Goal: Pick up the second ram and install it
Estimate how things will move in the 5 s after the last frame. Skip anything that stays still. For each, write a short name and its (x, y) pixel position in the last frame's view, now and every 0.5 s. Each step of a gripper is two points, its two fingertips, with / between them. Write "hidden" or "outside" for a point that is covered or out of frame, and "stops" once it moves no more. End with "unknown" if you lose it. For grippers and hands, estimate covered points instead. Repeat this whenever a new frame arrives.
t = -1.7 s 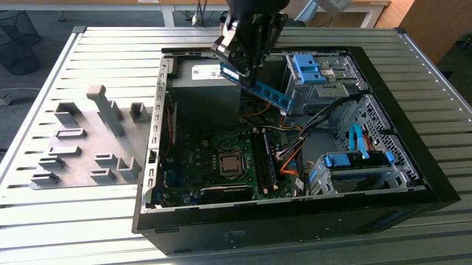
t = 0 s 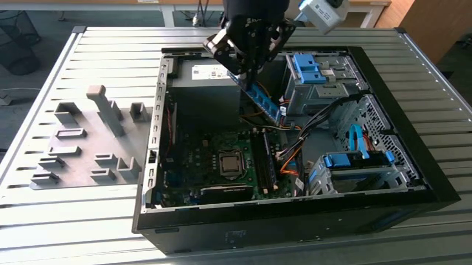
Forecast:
blue RAM stick: (254, 95) (254, 96) (254, 97) (253, 97) (253, 98) (253, 99) (253, 100) (252, 102) stops

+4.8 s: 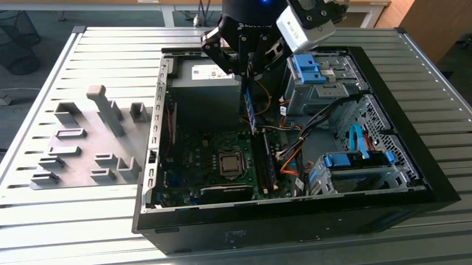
blue RAM stick: (249, 105) (249, 105) (250, 105) (252, 107) (255, 109) (255, 109) (255, 109) (255, 110) (256, 111) (258, 115) (258, 116)
gripper: (246, 95)/(244, 95) (246, 95)/(244, 95) (247, 96)/(244, 96) (250, 97)/(248, 97) (253, 99)/(250, 99) (253, 100)/(250, 100) (253, 100)/(250, 100) (253, 100)/(250, 100) (253, 102)/(250, 103) (255, 106)/(252, 106) (255, 106)/(253, 107)

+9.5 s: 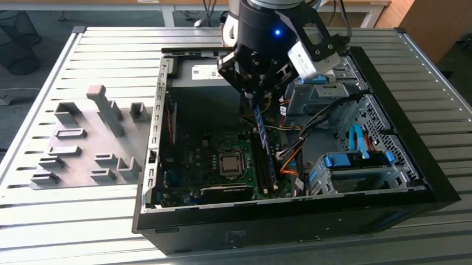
blue RAM stick: (259, 121) (259, 121) (259, 122) (259, 123) (259, 125) (259, 127) (259, 130) (259, 130) (259, 132) (260, 134) (261, 136)
gripper: (256, 110)/(254, 110) (256, 111)/(254, 111) (257, 111)/(254, 111) (257, 111)/(254, 112) (257, 113)/(254, 113) (256, 116)/(254, 116) (256, 119)/(254, 120) stops

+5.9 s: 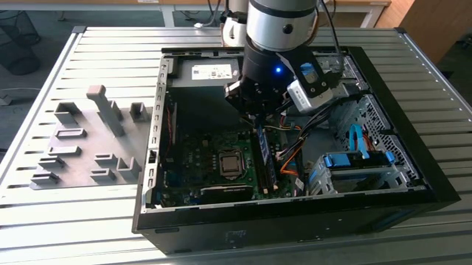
blue RAM stick: (262, 140) (262, 142) (261, 144) (261, 146) (261, 148) (261, 150) (261, 152) (262, 154) stops
gripper: (259, 129)/(257, 129) (259, 133)/(256, 133) (259, 137)/(256, 137) (258, 139)/(256, 139) (258, 139)/(256, 139) (259, 142)/(257, 142) (259, 145)/(257, 145) (261, 148)/(259, 148) stops

